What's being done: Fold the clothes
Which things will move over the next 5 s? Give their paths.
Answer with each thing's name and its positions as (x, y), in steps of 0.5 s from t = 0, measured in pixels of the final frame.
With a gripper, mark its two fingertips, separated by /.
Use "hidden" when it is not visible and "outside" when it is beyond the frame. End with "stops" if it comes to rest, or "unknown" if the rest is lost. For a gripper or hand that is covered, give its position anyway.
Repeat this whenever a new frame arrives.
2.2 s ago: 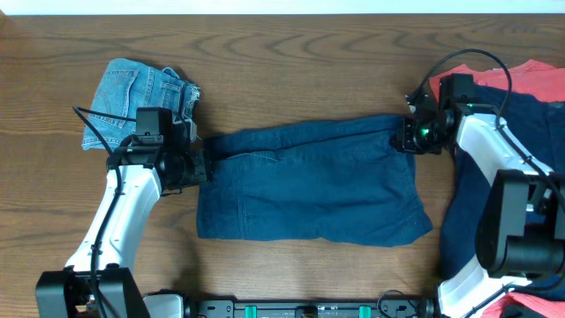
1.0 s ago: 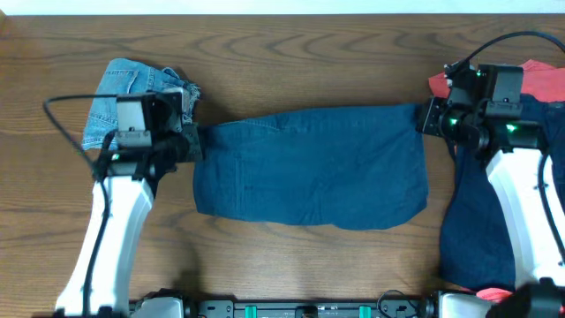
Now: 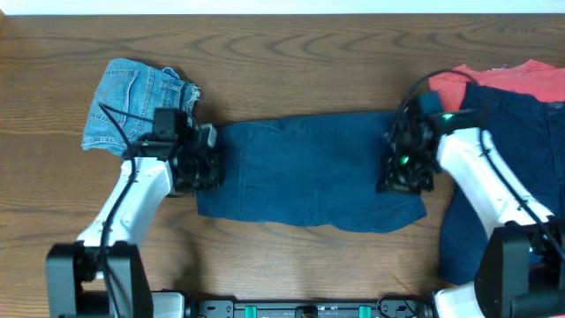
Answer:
navy blue shorts: (311, 171) (311, 170) (311, 169) (311, 170) (311, 170) (310, 173) (304, 175) (301, 176) (301, 176) (296, 178) (290, 180)
robot's left gripper: (222, 179)/(223, 179) (198, 179)/(207, 177) (192, 200)/(225, 192) (208, 217)/(220, 214) (215, 216)/(216, 216) (214, 211)/(215, 211) (198, 205)/(203, 204) (187, 173)/(202, 169) (242, 160)/(242, 160) (231, 177)/(231, 177) (230, 139)/(234, 139)
robot's right gripper: (378, 191)/(389, 193) (388, 217)/(395, 220) (381, 201)/(401, 207) (392, 200)/(419, 211) (404, 206)/(433, 220) (407, 213)/(407, 213) (414, 212)/(421, 215) (409, 167)/(413, 169) (338, 162)/(339, 162) (379, 182)/(379, 182) (397, 150)/(397, 150)

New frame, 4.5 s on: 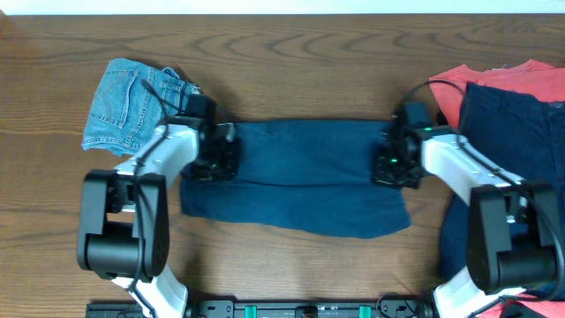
navy blue shorts: (296, 178) (290, 180) (285, 183) (291, 181) (311, 179) (311, 179) (311, 179) (317, 180) (291, 188) (270, 184) (272, 183)
robot's left gripper: (231, 177)/(231, 177) (230, 139)/(234, 139) (244, 142)/(245, 142) (218, 137)/(225, 137) (206, 146)/(228, 147) (183, 155)/(219, 151) (204, 168)/(235, 163) (236, 171)/(240, 170) (215, 182)/(215, 182) (193, 153)/(194, 153) (198, 157)/(199, 157)
robot's right gripper: (379, 182)/(379, 182) (397, 150)/(397, 150) (321, 148)/(321, 148) (358, 151)/(358, 151) (406, 154)/(407, 154) (376, 167)/(377, 167) (344, 185)/(344, 185) (342, 189)/(342, 189) (347, 193)/(347, 193) (357, 181)/(357, 181) (354, 184)/(354, 184)

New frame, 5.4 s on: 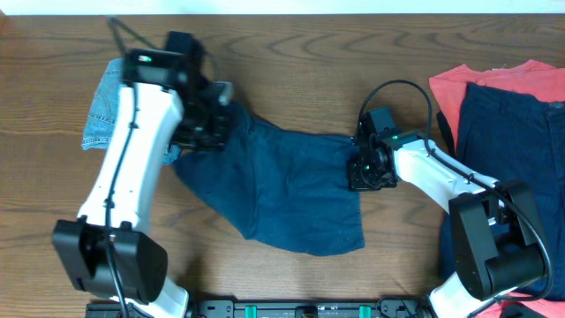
navy blue shorts: (277, 184) (302, 190) (305, 192) (305, 191) (308, 191) (309, 191) (309, 191) (308, 191) (319, 204) (336, 220) (342, 227)
robot's left gripper: (225, 148)/(226, 148) (285, 161)/(287, 161) (315, 168)/(327, 170) (309, 179)/(325, 181) (265, 175)/(280, 177) (260, 170)/(279, 173) (258, 168)/(277, 172) (256, 167)/(280, 171) (256, 167)/(281, 172) (261, 167)/(288, 172) (274, 171)/(300, 177)
robot's right gripper: (355, 185)/(355, 185) (355, 185)/(355, 185) (355, 185)/(355, 185) (357, 189)/(360, 189) (350, 188)/(366, 187) (335, 203)/(336, 203) (359, 213)/(359, 213) (335, 206)/(358, 207) (347, 226)/(347, 226) (372, 248)/(373, 248) (372, 226)/(388, 230)

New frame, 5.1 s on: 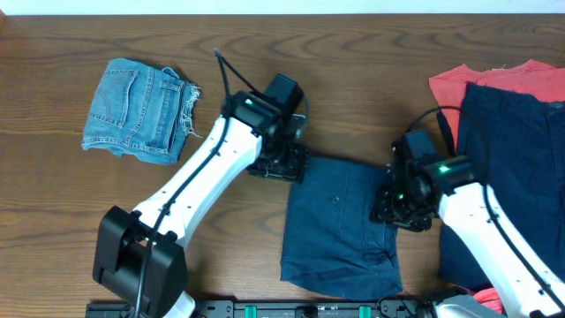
navy blue shorts: (342, 227) (342, 227) (342, 227) (344, 229) (341, 218) (333, 200) (333, 197) (333, 197) (331, 199) (326, 203) (321, 195)
robot's left gripper: (281, 173)/(305, 179) (306, 196)/(311, 198) (284, 195)/(302, 202) (278, 168)/(307, 179) (274, 176)/(302, 186) (284, 194)/(307, 202) (292, 225)/(301, 225) (265, 202)/(273, 200) (287, 201)/(299, 202) (284, 237)/(299, 238) (272, 223)/(286, 221)
robot's right gripper: (371, 216)/(392, 221) (378, 215)/(378, 215) (381, 223)/(382, 224) (361, 237)/(361, 237) (362, 255)/(362, 255) (352, 215)/(352, 215) (358, 185)/(359, 185) (366, 176)/(372, 177) (365, 163)/(365, 163) (373, 208)/(373, 208) (358, 191)/(367, 193)

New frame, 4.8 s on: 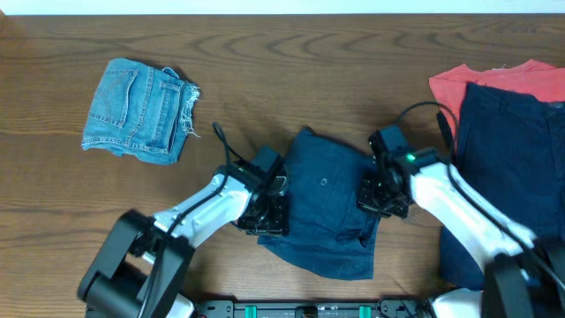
navy blue shorts: (323, 205) (318, 181) (318, 180) (319, 180) (317, 181) (316, 182) (317, 183) (318, 183) (322, 181) stops
robot's left gripper: (274, 233)/(289, 234) (260, 174)/(273, 172) (248, 168)/(271, 166) (231, 205)/(270, 198) (235, 198)/(273, 186) (233, 203)/(272, 190) (248, 194)/(285, 184) (254, 216)/(289, 204) (280, 207)/(306, 188) (294, 198)/(315, 187) (295, 198)/(296, 197)
robot's right gripper: (363, 208)/(366, 209) (357, 163)/(364, 164) (366, 190)/(366, 190) (350, 191)/(350, 191) (319, 228)/(319, 228) (322, 232)/(322, 232) (352, 188)/(355, 187) (356, 194)/(356, 194) (354, 193)/(354, 193) (354, 193)/(354, 193) (356, 201)/(356, 201)

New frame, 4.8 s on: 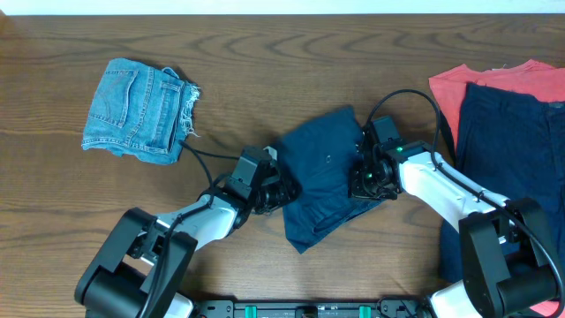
navy blue shorts: (328, 177) (322, 185) (317, 193) (299, 178) (270, 145) (239, 117) (199, 110) (158, 103) (142, 101) stops
robot's left gripper: (295, 192)/(301, 189) (281, 208)/(282, 208) (271, 207)/(290, 202) (286, 195)/(295, 192) (296, 190)/(297, 189) (198, 87)/(199, 86) (125, 79)/(125, 78) (126, 126)/(135, 103) (111, 132)/(120, 123) (112, 122)/(119, 117) (134, 139)/(149, 127)
robot's right gripper: (354, 194)/(354, 194) (356, 186)/(356, 186) (351, 189)/(351, 189) (353, 196)/(353, 196) (359, 187)/(359, 187) (365, 167)/(365, 167) (367, 175)/(367, 175) (367, 174)/(367, 174) stops

